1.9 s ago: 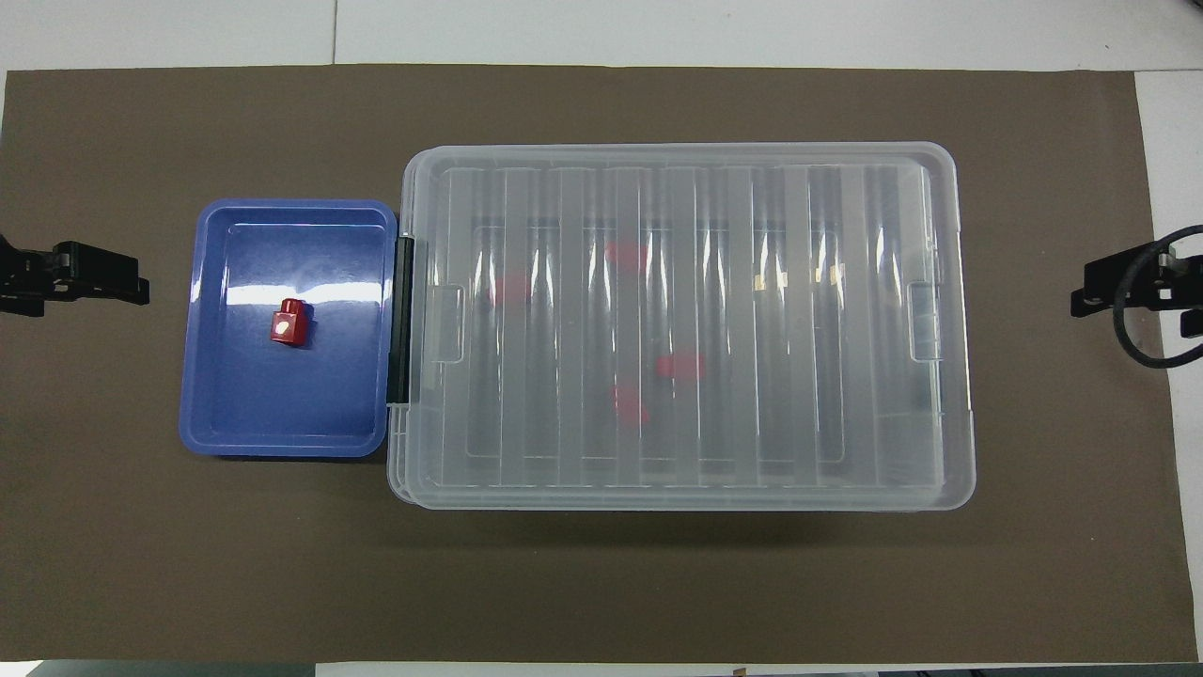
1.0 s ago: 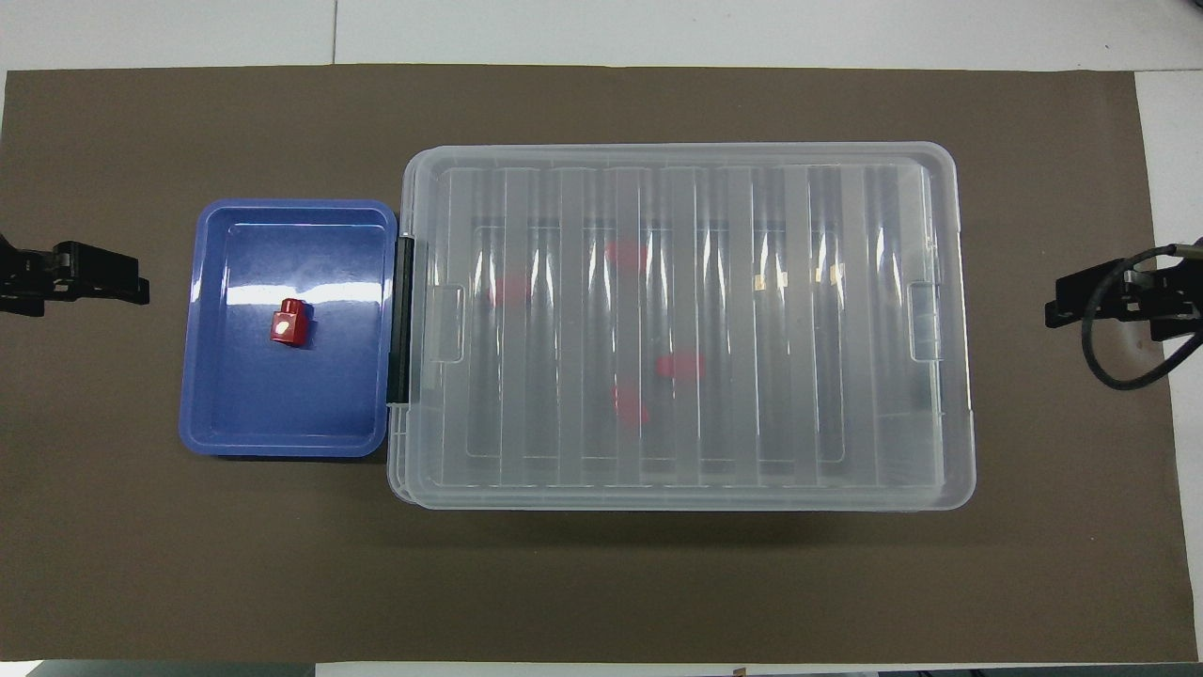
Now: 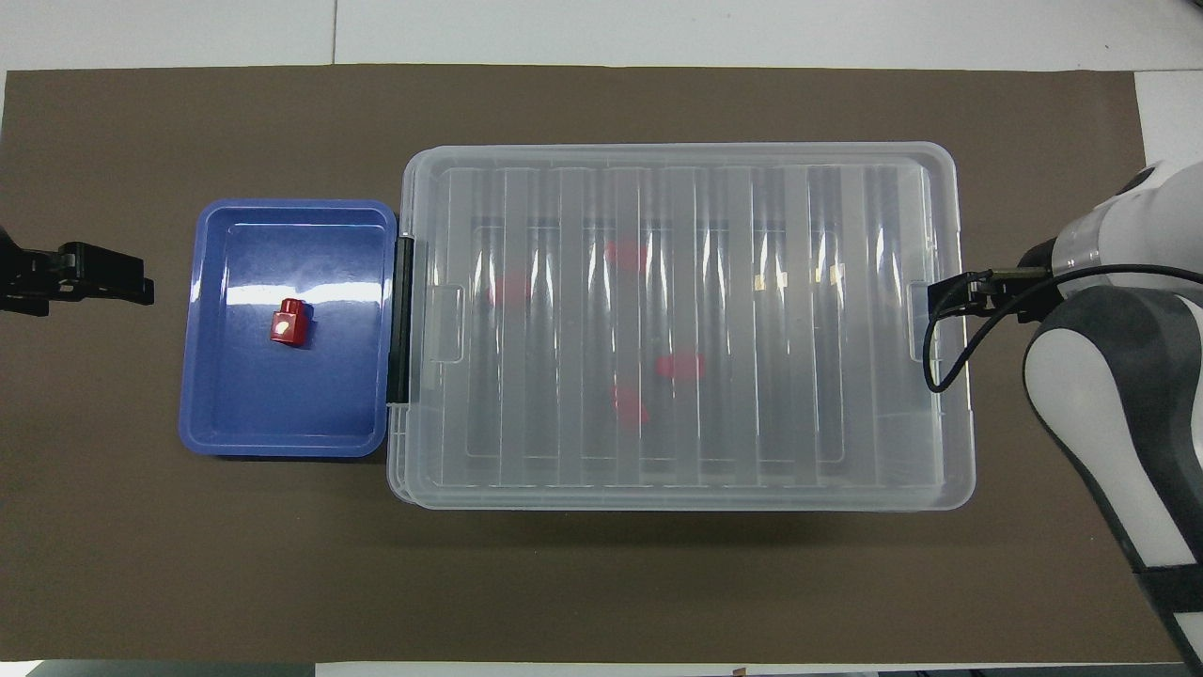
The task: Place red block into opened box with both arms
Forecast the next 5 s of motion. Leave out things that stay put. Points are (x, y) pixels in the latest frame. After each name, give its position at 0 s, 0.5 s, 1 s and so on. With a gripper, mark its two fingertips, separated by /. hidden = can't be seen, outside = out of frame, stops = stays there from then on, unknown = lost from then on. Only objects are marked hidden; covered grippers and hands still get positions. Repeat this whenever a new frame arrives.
clear ribbed plastic lid: (688, 325) (688, 325) (692, 325) (733, 327) (781, 330) (820, 332) (853, 333) (874, 333) stops
small red block: (289, 322) (289, 322) (289, 322) (289, 322) (289, 322) (289, 319) (271, 315) (211, 301) (326, 297) (451, 331) hidden
robot's left gripper: (136, 288)/(35, 300) (150, 289)/(50, 300) (180, 288)/(88, 297) (244, 310)/(167, 318) (292, 312)/(224, 317) (306, 327)/(251, 330) (290, 333)/(267, 334) (222, 326)/(193, 328) (340, 323)/(309, 327) (457, 349)/(428, 354) (513, 354)/(487, 360)
robot's right gripper: (1020, 311)/(938, 310) (1007, 324)/(928, 323) (1023, 335)/(945, 335) (1069, 334)/(991, 337) (1120, 334)/(1042, 340) (1154, 339)/(1076, 346) (1191, 339)/(1113, 349) outside/(1132, 354) outside/(1144, 352) outside/(1167, 313) outside/(1117, 315)

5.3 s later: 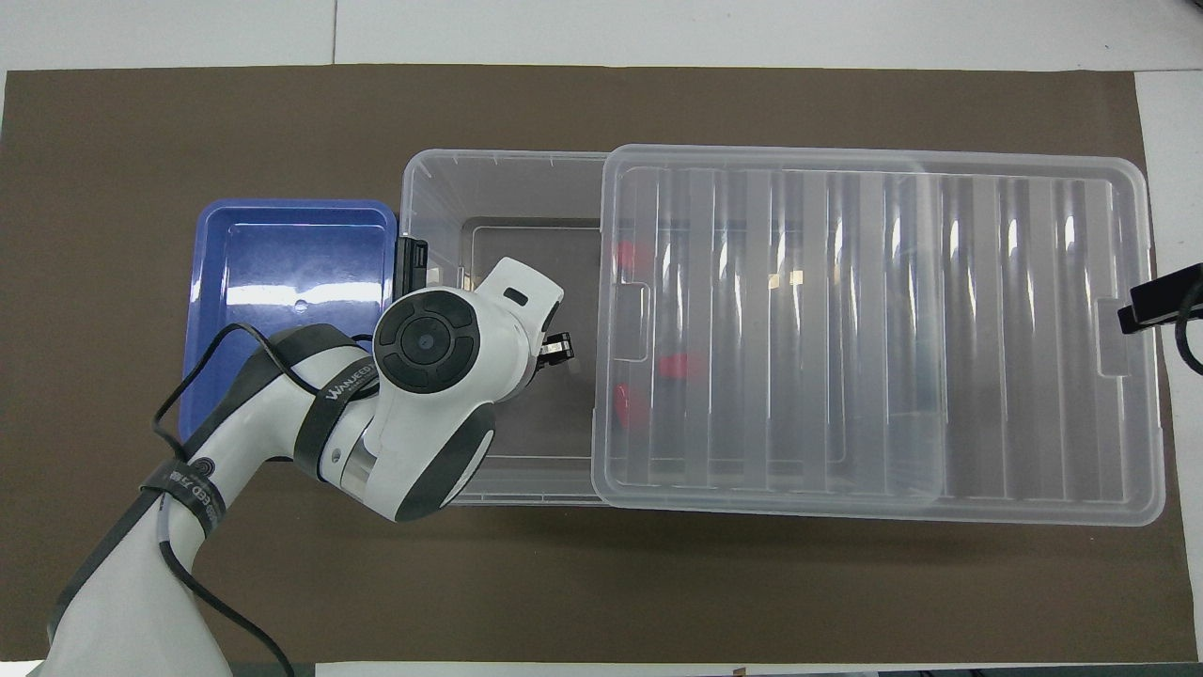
clear ribbed plastic lid: (876, 333) (876, 333) (876, 333) (876, 333) (876, 333) (876, 333) (876, 333) (876, 333) (876, 333) (876, 333) (852, 331)
robot's left gripper: (535, 353)/(510, 360) (535, 365)/(512, 372) (552, 357)/(489, 375) (538, 348)/(465, 369) (441, 324)/(360, 348) (283, 282)/(198, 300) (178, 268)/(82, 287) (165, 284)/(65, 303) stops
robot's right gripper: outside/(1133, 319) outside/(1132, 321) outside/(1143, 322) outside/(1142, 322) outside/(1142, 322) outside/(1142, 322) outside/(1143, 319) outside outside (1174, 338)/(1173, 338) (1134, 327)/(1134, 327)

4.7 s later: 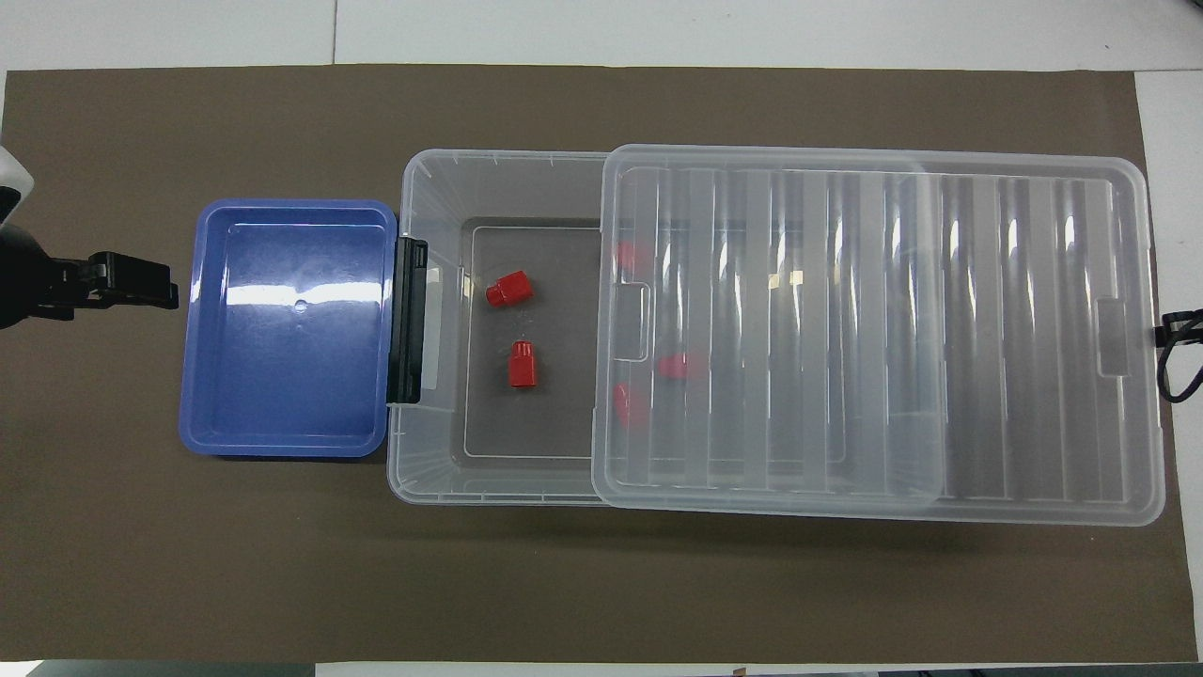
clear ribbed plastic lid: (876, 333) (831, 329) (791, 327) (745, 325) (721, 325) (700, 324) (686, 323) stops
robot's right gripper: (1162, 334)/(1161, 334) (1109, 324)/(1108, 324) (1066, 318)/(1066, 318) (1019, 314)/(1018, 314) (998, 313)/(997, 313) (981, 311)/(980, 311) (959, 312)/(959, 312) (975, 306)/(974, 306) (1087, 305)/(1086, 305) (1174, 305)/(1112, 297) (1196, 308)/(1091, 295)

